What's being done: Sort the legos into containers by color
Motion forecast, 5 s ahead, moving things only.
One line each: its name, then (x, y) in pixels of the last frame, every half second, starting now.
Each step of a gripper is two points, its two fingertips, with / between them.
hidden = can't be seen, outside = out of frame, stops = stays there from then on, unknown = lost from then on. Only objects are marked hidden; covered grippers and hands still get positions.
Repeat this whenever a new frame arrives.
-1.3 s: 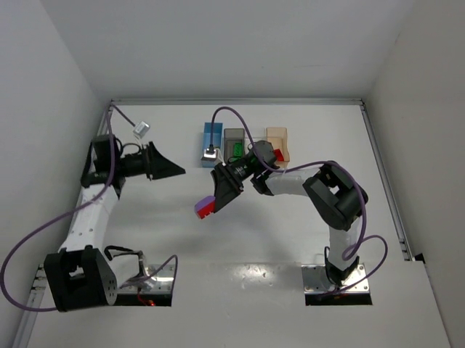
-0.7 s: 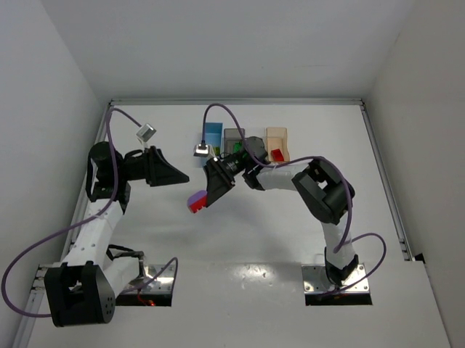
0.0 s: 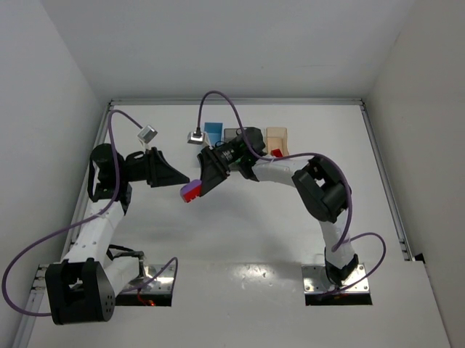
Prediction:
red lego brick: (193, 194) (191, 192) (192, 190) (193, 195) (199, 200) (238, 143) (259, 129) (271, 134) (278, 146) (277, 150) (276, 152)
rounded purple lego brick: (190, 187) (189, 185) (190, 183) (186, 172) (176, 161) (170, 161) (169, 156) (168, 152) (170, 151) (188, 135) (236, 140)
robot's left gripper: (190, 179)/(188, 179) (190, 180)/(189, 180) (190, 182)/(189, 181) (189, 179)/(189, 179) (174, 158)/(177, 159) (166, 161)/(171, 160) (163, 154)/(168, 153) (162, 150)/(168, 149) (162, 151)/(169, 151) (167, 144)/(175, 143) (231, 134)/(239, 138)
robot's right gripper: (199, 193)/(197, 194) (198, 191)/(196, 192) (198, 188)/(196, 190) (198, 190)/(196, 191) (205, 203)/(204, 205) (240, 140)/(239, 143) (278, 109)/(282, 111) (278, 146)/(285, 144) (277, 150)/(290, 147) (273, 143)/(294, 136) (276, 136)/(300, 129)

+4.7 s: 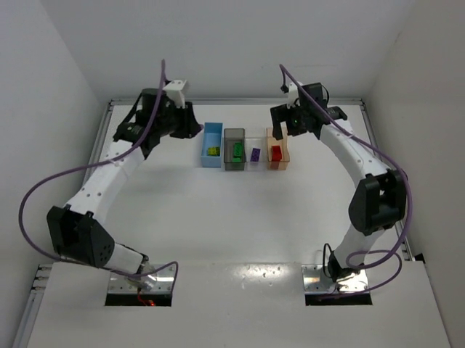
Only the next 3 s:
rounded purple lego brick: (197, 128) (247, 144) (256, 147) hidden (255, 147) stops
robot's left gripper: (192, 126)/(200, 128) (245, 147)/(253, 151) (258, 143)/(265, 146) (252, 137)/(259, 140) (245, 135)/(265, 142) (205, 107)/(231, 114) (125, 158)/(152, 157)
robot's right gripper: (275, 134)/(297, 128) (285, 137)/(309, 132) (298, 140)/(322, 137) (299, 141)/(324, 140) (299, 142)/(323, 140) (294, 146)/(317, 144) (307, 152)/(330, 150)

